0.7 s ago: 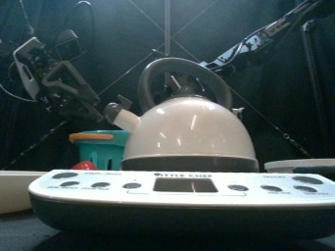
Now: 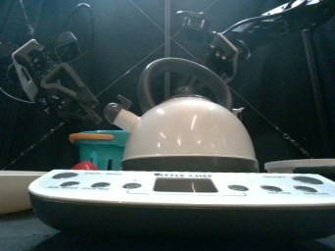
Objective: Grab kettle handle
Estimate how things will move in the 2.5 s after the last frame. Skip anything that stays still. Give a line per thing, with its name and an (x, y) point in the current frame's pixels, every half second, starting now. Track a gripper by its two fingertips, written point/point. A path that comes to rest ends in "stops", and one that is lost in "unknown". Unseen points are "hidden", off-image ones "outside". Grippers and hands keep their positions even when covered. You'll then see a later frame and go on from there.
left gripper: (101, 121)/(96, 125) (110, 115)/(104, 120) (120, 109)/(113, 116) (134, 98)/(127, 112) (153, 83)/(145, 109) (171, 67)/(164, 105)
right gripper: (174, 101)/(177, 104) (224, 122)/(229, 124) (274, 142)/(280, 144) (297, 154)/(304, 156) (302, 160)/(309, 162) (307, 165)/(315, 168)

